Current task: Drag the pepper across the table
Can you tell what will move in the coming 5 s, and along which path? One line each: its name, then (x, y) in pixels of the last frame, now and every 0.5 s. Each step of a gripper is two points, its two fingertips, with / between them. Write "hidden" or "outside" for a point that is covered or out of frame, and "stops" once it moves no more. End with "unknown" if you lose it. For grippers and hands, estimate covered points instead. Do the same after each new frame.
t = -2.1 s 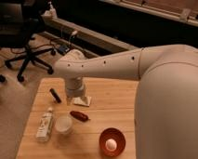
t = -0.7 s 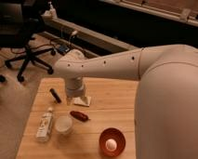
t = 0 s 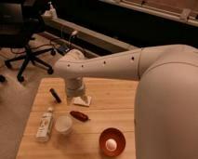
dark red pepper: (80, 116) (80, 116) (80, 116) (80, 116) (80, 116) (80, 116) (80, 116) (80, 116) (80, 114) (85, 112) (88, 111)
robot's right gripper: (70, 105)/(89, 101) (73, 107)/(88, 97) (78, 112)/(88, 99) (77, 115)/(87, 102) (75, 120)/(85, 106) (75, 122)/(85, 108) (76, 122)/(86, 110) (77, 120)/(85, 111) (78, 119)/(86, 110) (83, 116)/(91, 107) (85, 116)/(93, 107)

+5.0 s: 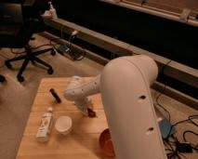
dark red pepper: (88, 111) (90, 110) (93, 108) (96, 107) (99, 107) (101, 106) (103, 105) (105, 104) (105, 101) (107, 99) (111, 98)
dark gray flat block: (55, 96) (55, 96) (55, 96) (55, 96) (55, 96) (55, 96) (55, 96) (55, 96) (55, 96) (53, 98) (49, 104)
robot's right gripper: (85, 116)/(93, 107) (88, 114)/(96, 106) (91, 112)/(100, 104) (95, 111)/(103, 104) (98, 110)/(106, 103) (102, 110)/(110, 103) (105, 109)/(113, 102) (106, 108)/(115, 101) (106, 106)/(114, 99) (107, 104)/(115, 97) (111, 103)/(120, 96)

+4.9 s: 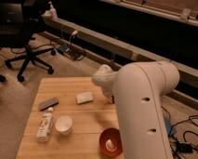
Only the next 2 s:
dark red pepper: (110, 98) (115, 98) (120, 97) (126, 98) (130, 97)
robot's right gripper: (110, 103)/(118, 96) (115, 103)/(124, 97) (119, 103)/(128, 97) (126, 103)/(136, 98) (127, 104)/(141, 96)

